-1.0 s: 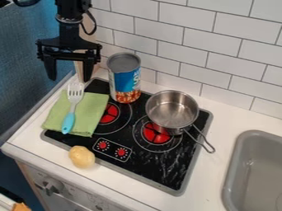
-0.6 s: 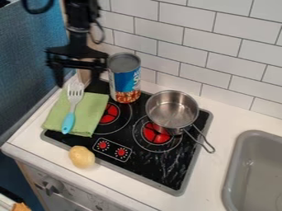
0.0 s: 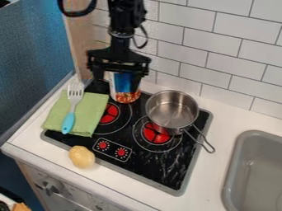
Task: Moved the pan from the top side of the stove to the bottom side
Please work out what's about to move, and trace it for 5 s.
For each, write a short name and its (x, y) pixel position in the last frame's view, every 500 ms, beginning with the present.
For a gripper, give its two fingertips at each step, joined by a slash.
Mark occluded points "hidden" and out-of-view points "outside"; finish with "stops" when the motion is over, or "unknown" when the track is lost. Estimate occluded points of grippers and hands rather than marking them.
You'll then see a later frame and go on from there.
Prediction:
small steel pan with wire handle: (174, 115) (174, 115) (174, 115) (174, 115) (176, 112) (176, 109) (172, 111) (167, 117) (168, 146) (166, 160) (163, 163)
black robot gripper: (99, 89)/(133, 92) (120, 98)/(152, 102) (130, 108)/(159, 111) (135, 118)/(162, 121) (141, 118)/(158, 120) (144, 116)/(153, 115) (140, 114)/(149, 113) (133, 124)/(142, 122) (133, 154)/(143, 152) (127, 165)/(143, 163) (118, 164)/(143, 161)

